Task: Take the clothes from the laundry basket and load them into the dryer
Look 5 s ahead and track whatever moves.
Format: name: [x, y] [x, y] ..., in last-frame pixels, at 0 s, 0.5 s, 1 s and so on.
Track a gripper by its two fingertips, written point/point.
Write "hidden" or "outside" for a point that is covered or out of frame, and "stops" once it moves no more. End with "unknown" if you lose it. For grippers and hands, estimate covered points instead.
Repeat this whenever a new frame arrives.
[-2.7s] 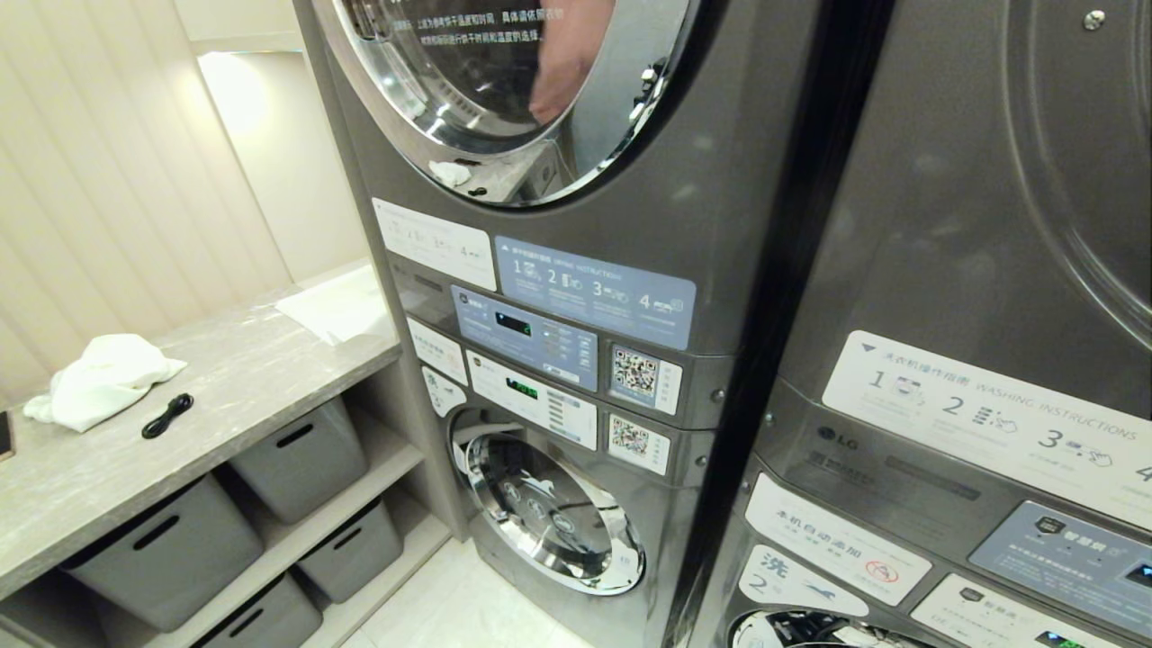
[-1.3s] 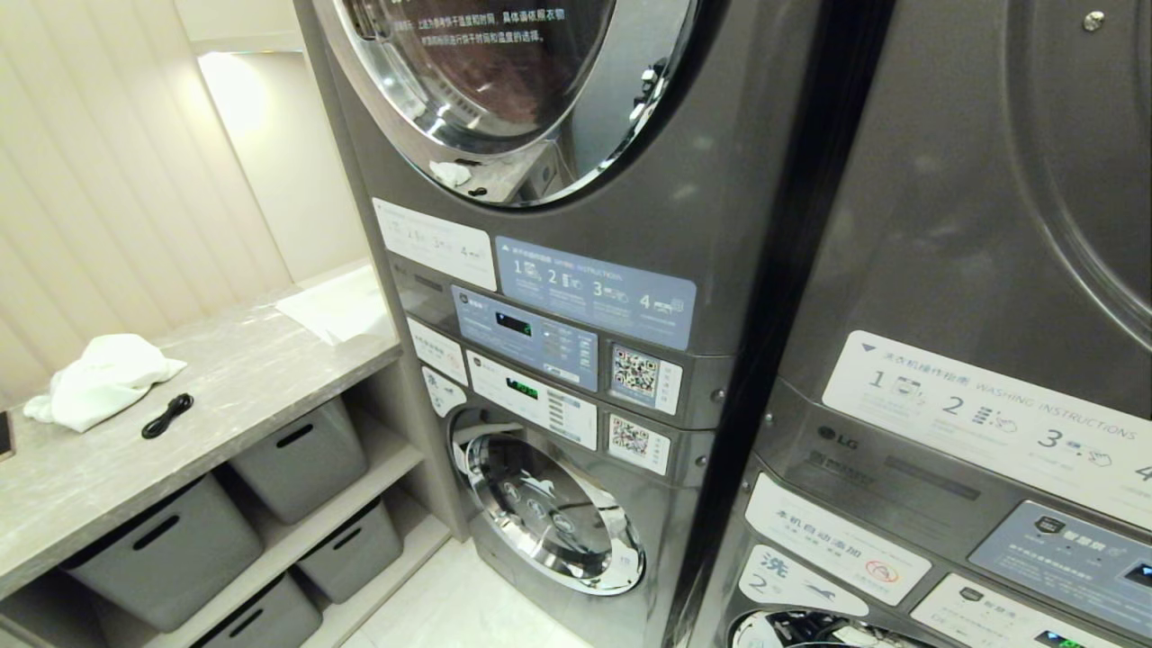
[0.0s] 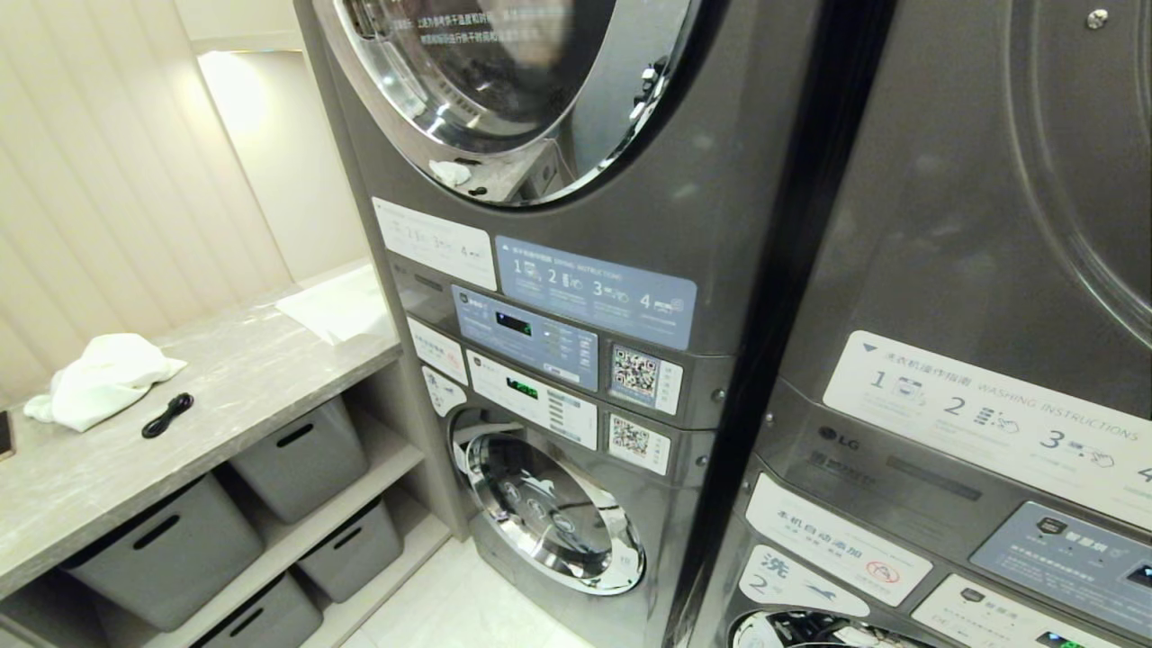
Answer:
grey-green denim garment: hidden hidden hidden hidden hidden hidden hidden hidden [1125, 180] [1001, 160] [834, 140]

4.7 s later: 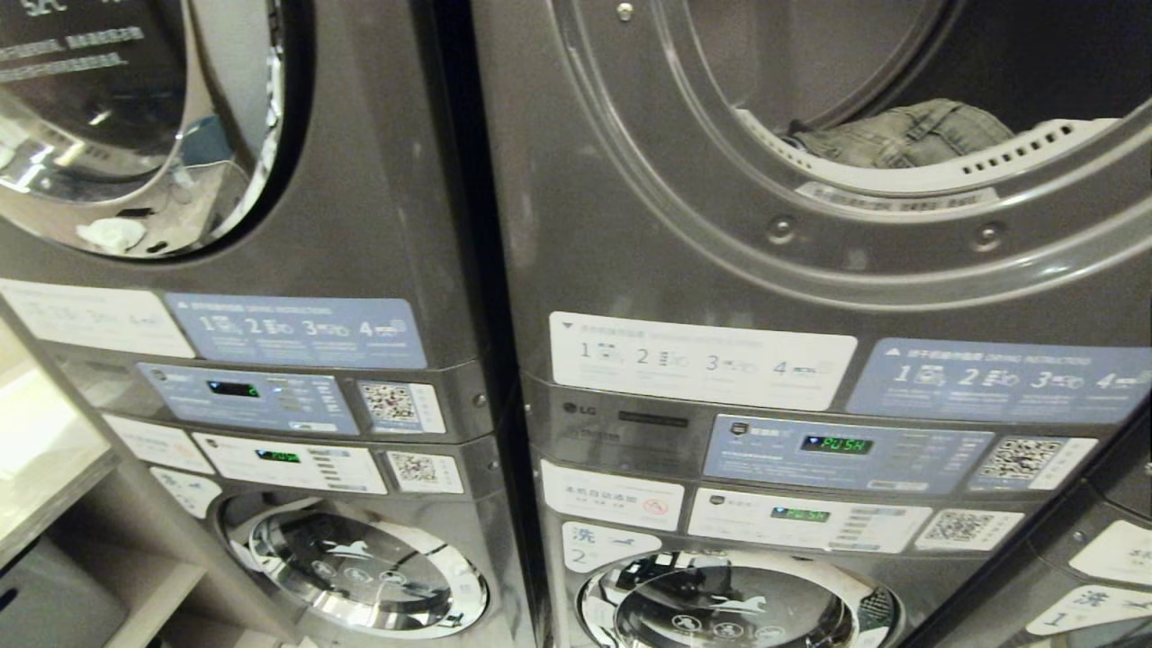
grey-green denim garment: [904, 144] [774, 137] [713, 137] [613, 140] [507, 144] [421, 145] [373, 148] [380, 161] [402, 189] stops
round glass dryer door: hidden [1147, 81] [1120, 112] [1069, 125] [1010, 137] [958, 140] [927, 141] [925, 141] [918, 130] stops

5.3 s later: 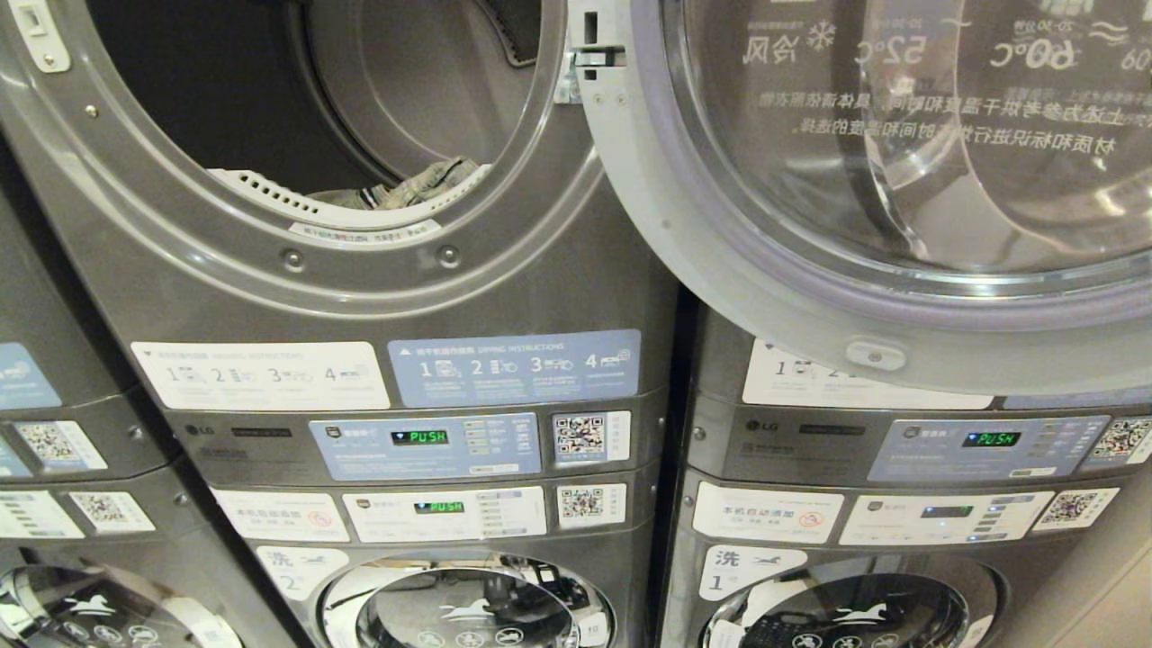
grey-green denim garment: [401, 193] [403, 192] [404, 191] [405, 191] [405, 191] [409, 202] [424, 230] [433, 245] stops
round glass dryer door: [914, 130] [923, 139] [932, 149] [936, 153] [938, 159] [934, 167] [918, 166] [909, 167] [905, 179] [894, 195] [867, 211]

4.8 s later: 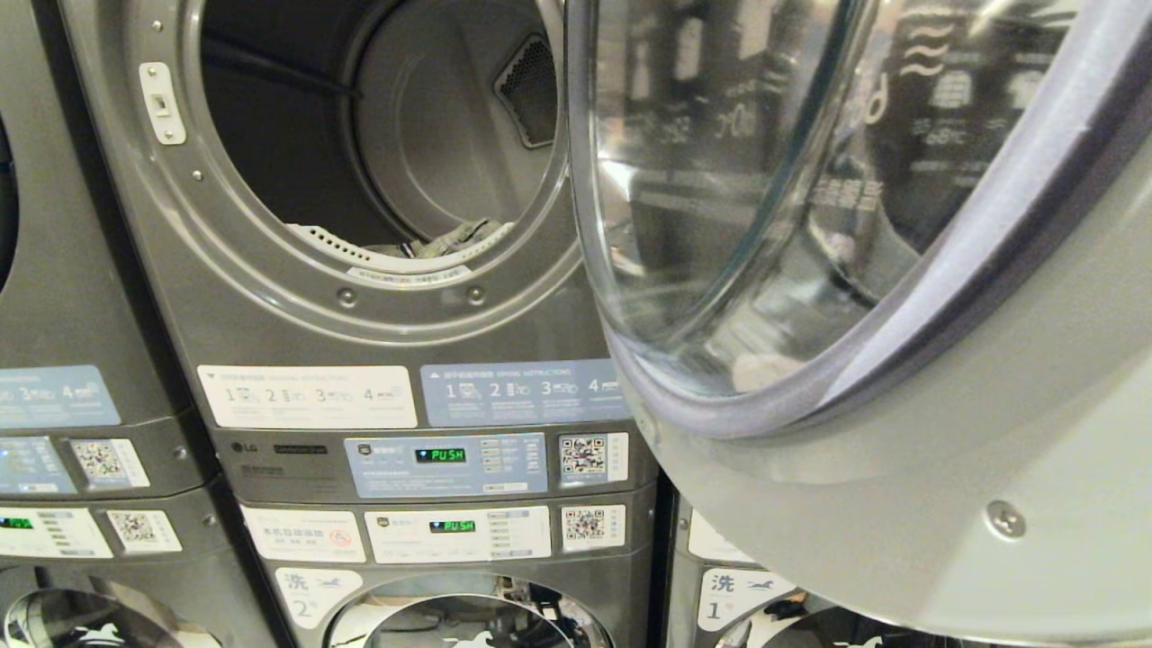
round glass dryer door: [882, 207] [837, 214] [693, 180] [495, 157] [297, 135] stops
right gripper: outside outside [882, 243]/[860, 315] [598, 235]/[595, 286] [315, 227]/[329, 257] outside outside outside outside outside outside

